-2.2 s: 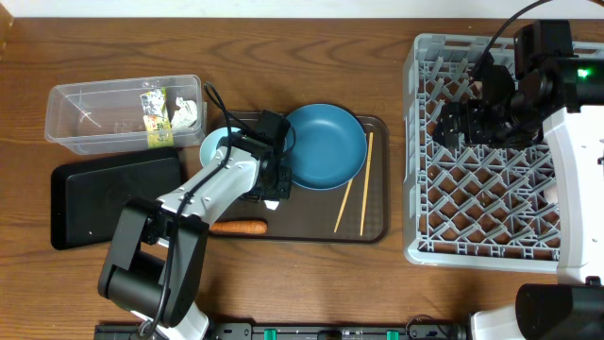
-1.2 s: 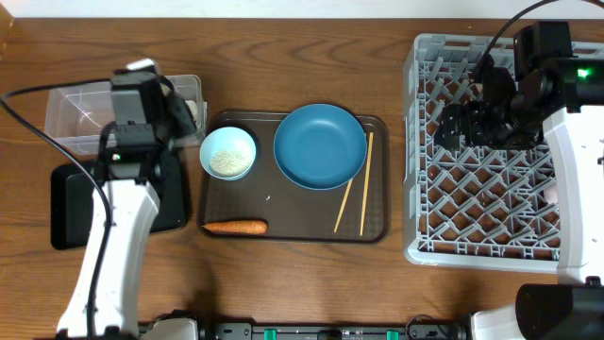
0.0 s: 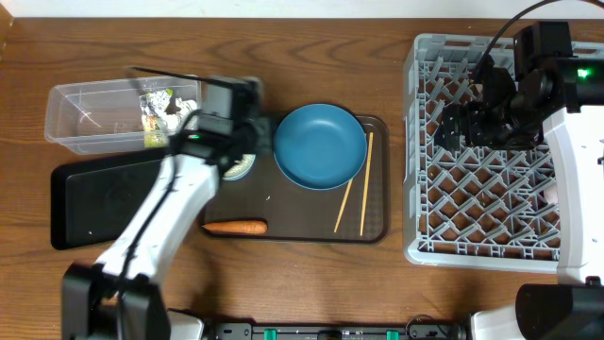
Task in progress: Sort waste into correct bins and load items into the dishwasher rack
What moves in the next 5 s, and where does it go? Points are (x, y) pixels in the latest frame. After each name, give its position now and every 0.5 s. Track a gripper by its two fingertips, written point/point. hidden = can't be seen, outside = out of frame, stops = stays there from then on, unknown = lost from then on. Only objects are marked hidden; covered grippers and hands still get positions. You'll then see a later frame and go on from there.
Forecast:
dark blue plate: (320, 146) (320, 146) (320, 147) (321, 155) (327, 173) (330, 185) (328, 186) (327, 188) (329, 178) (391, 95) hidden
wooden chopstick: (351, 183) (351, 183) (351, 183) (355, 184) (364, 187) (369, 189) stops
robot's left gripper: (257, 129)/(277, 130) (274, 158)/(292, 158) (276, 167)/(290, 167) (280, 184)/(288, 184) (277, 200)/(298, 203) (238, 169)/(269, 168) (223, 172)/(255, 169) stops
robot's right gripper: (436, 140)/(485, 140) (441, 145)/(492, 145) (442, 146)/(494, 146) (442, 144)/(493, 144) (433, 126)/(484, 124) (368, 129)/(411, 116) (354, 167)/(377, 158) (355, 173)/(374, 165) (365, 174)/(365, 174) (441, 83)/(441, 83) (602, 45)/(602, 45)

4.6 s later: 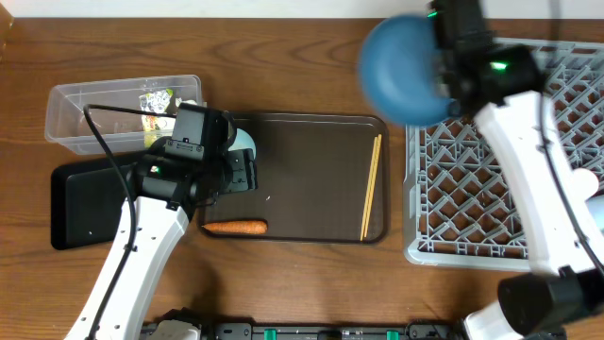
dark blue plate: (411, 71) hidden hidden hidden hidden (591, 77) stops
robot's left gripper: (223, 172)/(255, 169) (223, 172)/(255, 169) (223, 172)/(255, 169) (223, 172)/(255, 169) (223, 172)/(255, 169) (223, 173)/(255, 170) (223, 173)/(255, 170) (223, 173)/(255, 170) (202, 186)/(235, 181) (162, 200)/(194, 187) (162, 200)/(194, 187)
robot's right gripper: (480, 64)/(480, 64) outside outside outside (567, 102)/outside (555, 111)/outside (580, 83)/outside (534, 78)/(595, 89) (385, 105)/(428, 100) (329, 152)/(369, 149) (331, 171)/(369, 172)

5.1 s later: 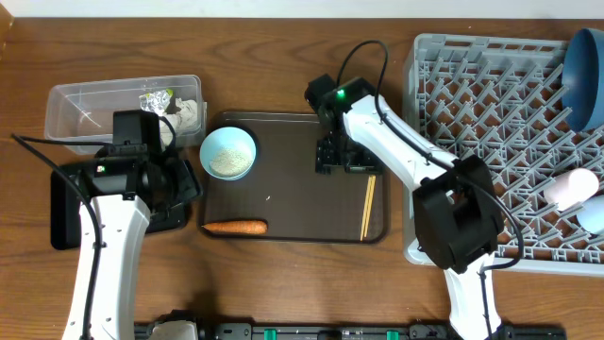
wooden chopstick: (369, 189) (369, 189) (360, 187) (349, 185) (347, 185) (350, 187) (378, 185) (406, 183) (433, 180) hidden hidden
robot's right gripper: (331, 173)/(370, 176) (334, 186)/(371, 189) (328, 183)/(365, 187) (338, 186)/(354, 188) (349, 191)/(349, 191) (350, 192)/(350, 192) (359, 170)/(359, 170) (437, 160)/(437, 160) (433, 188)/(433, 188) (420, 189)/(433, 189) (401, 125)/(431, 124)

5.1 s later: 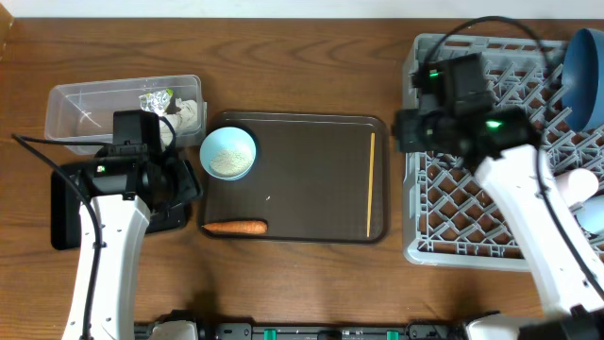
wooden chopstick: (370, 185) (370, 185) (367, 185) (371, 187) (435, 146) (428, 181) (428, 186) stops
robot's left gripper: (162, 201)/(194, 187) (162, 201)/(194, 187) (162, 201)/(194, 187) (162, 201)/(194, 187) (162, 201)/(194, 187) (162, 201)/(194, 187) (162, 201)/(194, 187) (197, 162)/(229, 157) (240, 147)/(270, 148) (247, 161)/(265, 162) (256, 162)/(266, 163)
robot's right gripper: (389, 131)/(416, 128) (354, 177)/(376, 174) (365, 183)/(369, 183) (371, 182)/(371, 182) (436, 148)/(436, 148) (424, 178)/(424, 178) (420, 179)/(433, 180) (436, 156)/(486, 155) stops

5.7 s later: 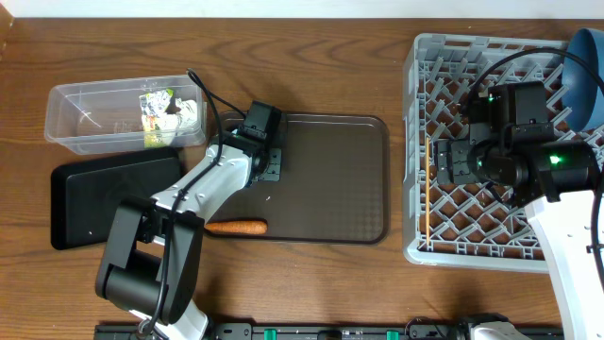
small light blue bowl: (232, 153) (229, 171) (198, 177) (173, 174) (152, 169) (130, 164) (128, 165) (126, 165) (125, 165) (126, 167) (160, 161)
robot's left gripper: (255, 166)/(266, 167) (255, 177)/(256, 178) (229, 179)/(230, 180) (171, 163)/(172, 162) (151, 158)/(151, 157) (126, 148)/(126, 148) (120, 148)/(119, 147) (122, 152)/(122, 151) (119, 149)/(118, 149) (117, 149)/(117, 149) (158, 142)/(158, 142)

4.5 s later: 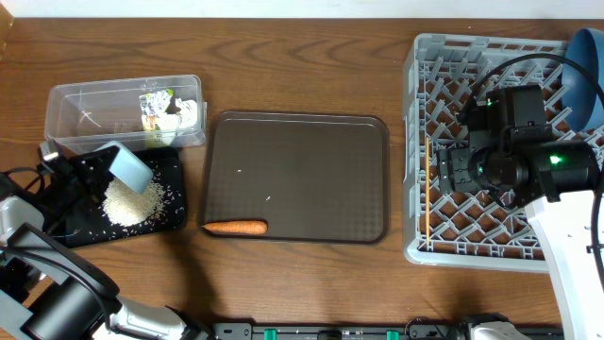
small light blue bowl: (126, 167) (160, 161) (241, 163) (268, 174) (295, 184) (316, 192) (317, 191) (334, 171) (422, 101) (472, 106) (522, 111)
robot's left gripper: (117, 149)/(117, 149) (158, 142)/(158, 142) (262, 158)/(262, 158) (330, 194)/(331, 194) (313, 182)/(336, 187) (209, 182)/(239, 173) (190, 188)/(219, 176) stops
robot's right gripper: (438, 170)/(482, 164) (439, 170)/(482, 165) (440, 170)/(484, 165) (440, 170)/(484, 165) (427, 140)/(472, 134) (357, 150)/(389, 141) (335, 182)/(352, 177) (355, 177)/(355, 177) (512, 95)/(512, 95) (562, 108)/(562, 108) (550, 120)/(550, 120)

